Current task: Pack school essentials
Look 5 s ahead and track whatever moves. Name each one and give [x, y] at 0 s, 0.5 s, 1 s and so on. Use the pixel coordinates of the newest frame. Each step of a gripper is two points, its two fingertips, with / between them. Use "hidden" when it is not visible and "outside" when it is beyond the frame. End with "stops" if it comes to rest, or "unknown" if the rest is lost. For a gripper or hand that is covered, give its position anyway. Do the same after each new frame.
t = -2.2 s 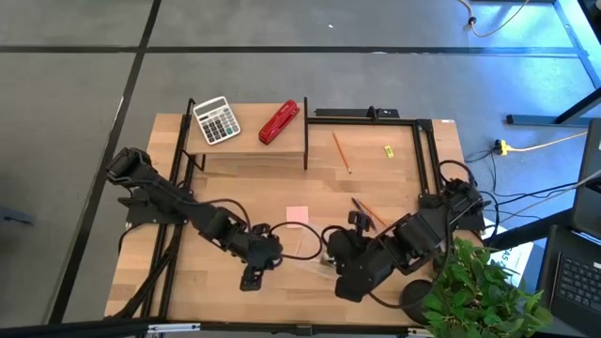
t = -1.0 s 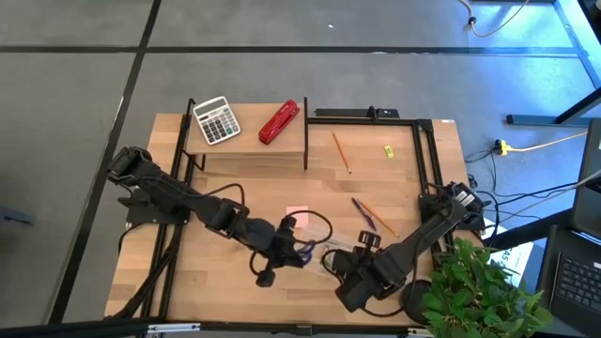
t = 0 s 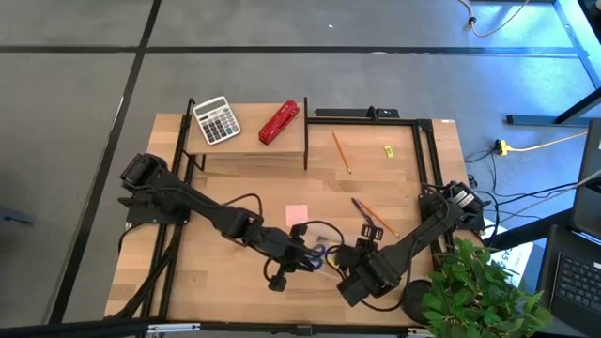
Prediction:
clear plastic box: [324, 253] [317, 250] [311, 246] [310, 243] stops
pink sticky note pad: [297, 216] [297, 214] [298, 210] [301, 204] stops
robot's left gripper: [312, 271]/[312, 271] [312, 270]/[312, 271] [312, 268]/[312, 268] [311, 267]/[310, 267] [314, 258]/[314, 259] [314, 256]/[314, 257] [315, 255]/[315, 256] [315, 252]/[314, 258] [300, 248]/[299, 254] [275, 237]/[276, 242] [265, 232]/[267, 238]
robot's right gripper: [356, 258]/[359, 249] [356, 259]/[358, 249] [350, 264]/[352, 254] [339, 264]/[341, 252] [337, 267]/[339, 255] [337, 267]/[339, 255] [337, 267]/[339, 254] [337, 267]/[339, 254] [337, 255]/[340, 243] [331, 230]/[335, 219] [323, 223]/[326, 214]

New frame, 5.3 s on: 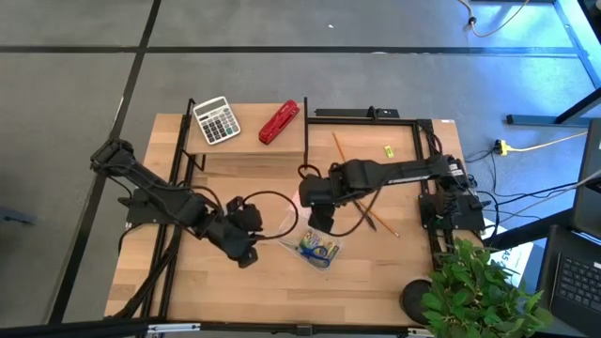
clear plastic box: [311, 240] [311, 240] [310, 245] [309, 250] [311, 257] stops
blue-handled scissors: [307, 252] [307, 252] [308, 255] [309, 260] [309, 271] stops
robot's left gripper: [263, 231]/[265, 236] [263, 230]/[264, 236] [263, 230]/[264, 236] [263, 230]/[264, 236] [263, 229]/[265, 235] [263, 229]/[265, 235] [267, 216]/[269, 221] [278, 191]/[281, 195] [291, 192]/[293, 196] stops
robot's right gripper: [319, 206]/[322, 197] [313, 210]/[316, 202] [310, 224]/[311, 215] [311, 236]/[310, 227] [316, 253]/[314, 243] [336, 221]/[340, 212] [349, 224]/[353, 216] [352, 216]/[354, 207] [348, 214]/[347, 204] stops

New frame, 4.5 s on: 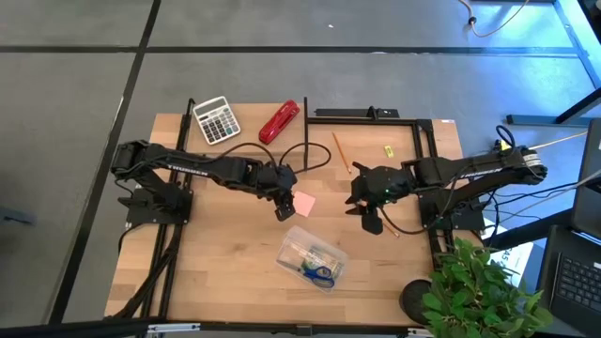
robot's left gripper: [291, 193]/[293, 197] [292, 195]/[295, 199] [289, 191]/[296, 200] [289, 191]/[304, 207] [292, 195]/[309, 209] [294, 200]/[311, 213] [293, 198]/[310, 211] [295, 198]/[312, 210] [295, 200]/[312, 213] [299, 202]/[314, 217] [301, 203]/[315, 220]

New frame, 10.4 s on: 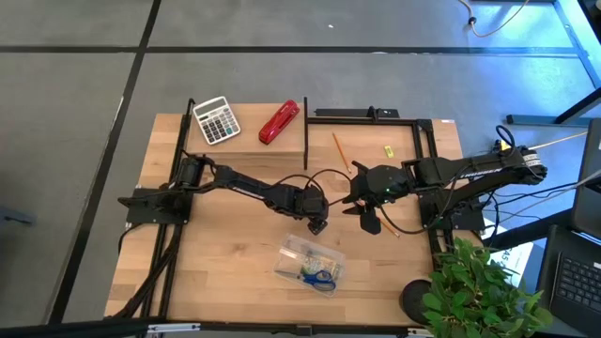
robot's left gripper: [304, 207]/[316, 221] [304, 208]/[315, 220] [304, 207]/[315, 220] [304, 207]/[316, 219] [304, 206]/[315, 218] [302, 204]/[313, 216] [296, 197]/[308, 210] [287, 193]/[299, 206] [279, 192]/[292, 206] [274, 201]/[285, 217] [264, 225]/[272, 244]
robot's right gripper: [343, 213]/[343, 203] [343, 213]/[343, 203] [343, 213]/[343, 203] [343, 213]/[343, 203] [343, 213]/[343, 203] [343, 213]/[343, 203] [343, 213]/[343, 203] [343, 213]/[343, 203] [343, 213]/[342, 203] [341, 220]/[339, 211] [339, 228]/[336, 218]

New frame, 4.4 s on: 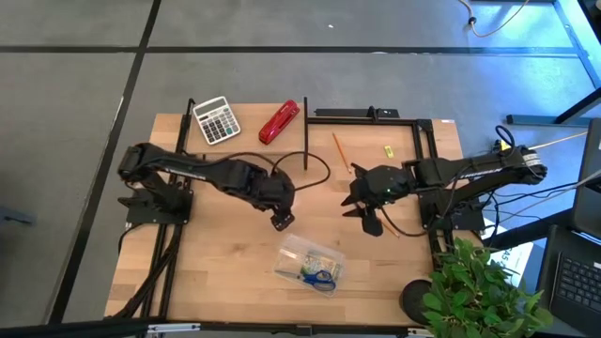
blue-handled scissors: [311, 279] [311, 279] [311, 279] [311, 279] [311, 279] [311, 278] [311, 276] [310, 274] [309, 273] [308, 272] [309, 266]
pink sticky note pad: hidden [274, 232] [270, 248] [273, 267] [281, 278] [286, 277] [291, 272] [294, 266] stops
robot's left gripper: [275, 199]/[286, 214] [266, 219]/[275, 237] [260, 241]/[263, 263] [269, 257]/[267, 280] [278, 264]/[272, 286] [286, 260]/[278, 280] [289, 254]/[281, 273] [291, 248]/[284, 267] stops
robot's right gripper: [343, 216]/[341, 207] [339, 228]/[336, 218] [340, 231]/[337, 221] [340, 232]/[336, 222] [340, 232]/[336, 222] [340, 232]/[336, 222] [340, 234]/[337, 224] [349, 272]/[344, 262] [346, 293]/[342, 283] [339, 290]/[335, 280] [333, 279]/[332, 269]

